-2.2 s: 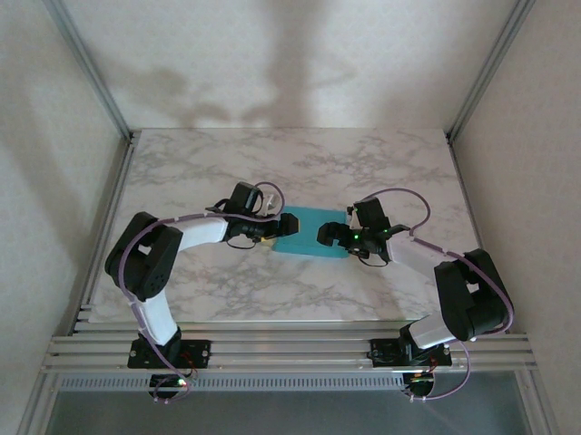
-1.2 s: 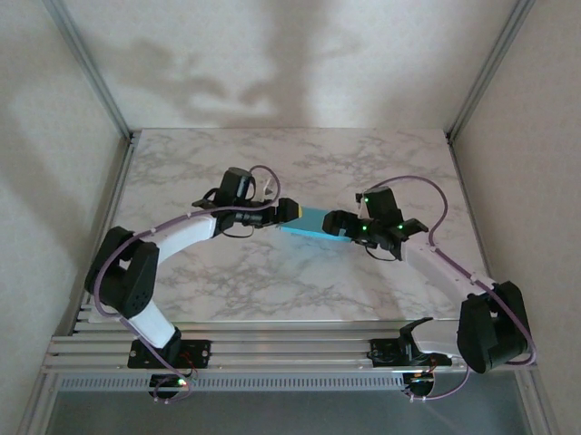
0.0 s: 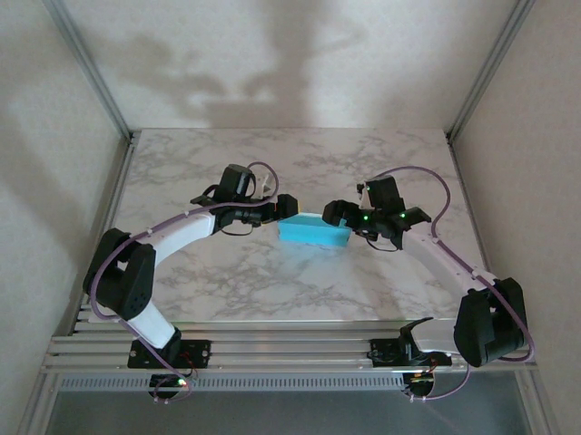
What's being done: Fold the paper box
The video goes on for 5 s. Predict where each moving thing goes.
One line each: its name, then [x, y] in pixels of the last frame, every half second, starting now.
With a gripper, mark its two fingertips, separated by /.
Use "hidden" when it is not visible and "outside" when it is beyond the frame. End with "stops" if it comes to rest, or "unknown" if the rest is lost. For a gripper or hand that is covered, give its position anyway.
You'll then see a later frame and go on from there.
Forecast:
robot's left gripper: [278, 217]/[298, 210] [268, 213]/[288, 209] [270, 209]/[280, 211] [272, 210]/[279, 212] [275, 213]/[279, 214] stops
robot's right gripper: [326, 216]/[352, 227] [328, 219]/[355, 227] [344, 219]/[358, 220] [352, 224]/[362, 223] [352, 222]/[359, 221] [353, 221]/[355, 221] [353, 221]/[353, 221] [353, 221]/[353, 221] [352, 224]/[353, 224] [351, 215]/[359, 216] [351, 208]/[354, 209]

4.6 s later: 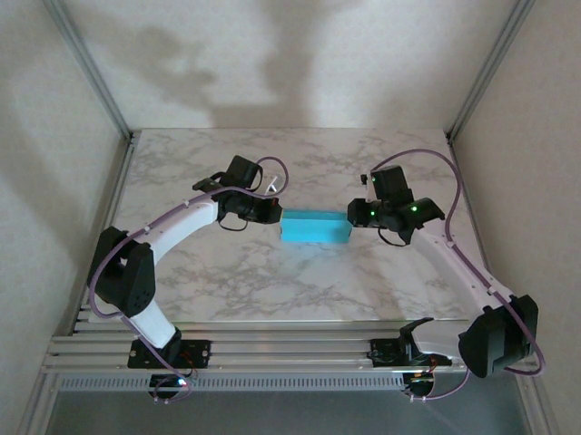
robot's left gripper: [281, 217]/[281, 217] [281, 217]/[281, 217] [278, 219]/[283, 219] [283, 207]/[286, 207] [288, 217]/[291, 216] [287, 217]/[289, 217] [288, 218]/[290, 218] [288, 218]/[290, 218] [283, 210]/[291, 212] [270, 187]/[279, 189] [256, 181]/[277, 186]
robot's right gripper: [351, 213]/[357, 213] [351, 207]/[354, 208] [349, 212]/[350, 212] [349, 215]/[350, 215] [349, 215]/[350, 215] [349, 214]/[349, 214] [333, 207]/[347, 205] [315, 215]/[341, 201] [302, 226]/[325, 208] [304, 239]/[321, 226] [312, 234]/[319, 227]

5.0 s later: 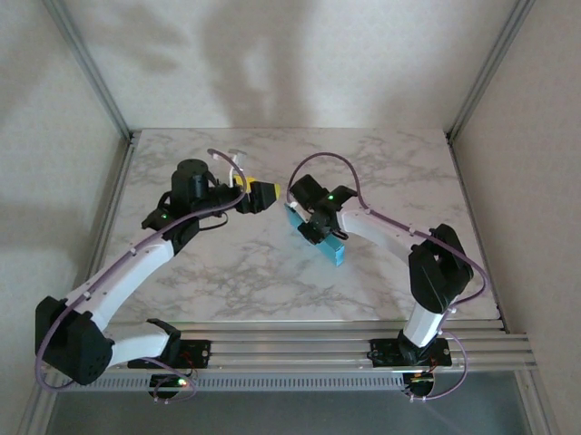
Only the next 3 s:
teal paper box: [314, 233] [313, 219] [312, 227] stops
robot's left gripper: [256, 181]/[277, 187] [241, 179]/[265, 185] [234, 178]/[261, 182] [210, 181]/[240, 179] [178, 188]/[208, 180] [160, 204]/[191, 197] [155, 212]/[186, 205]
robot's right gripper: [312, 234]/[319, 227] [309, 222]/[317, 212] [278, 245]/[300, 221] [314, 208]/[347, 202] [369, 203]/[403, 207] [396, 213]/[428, 221] [385, 212]/[417, 215]

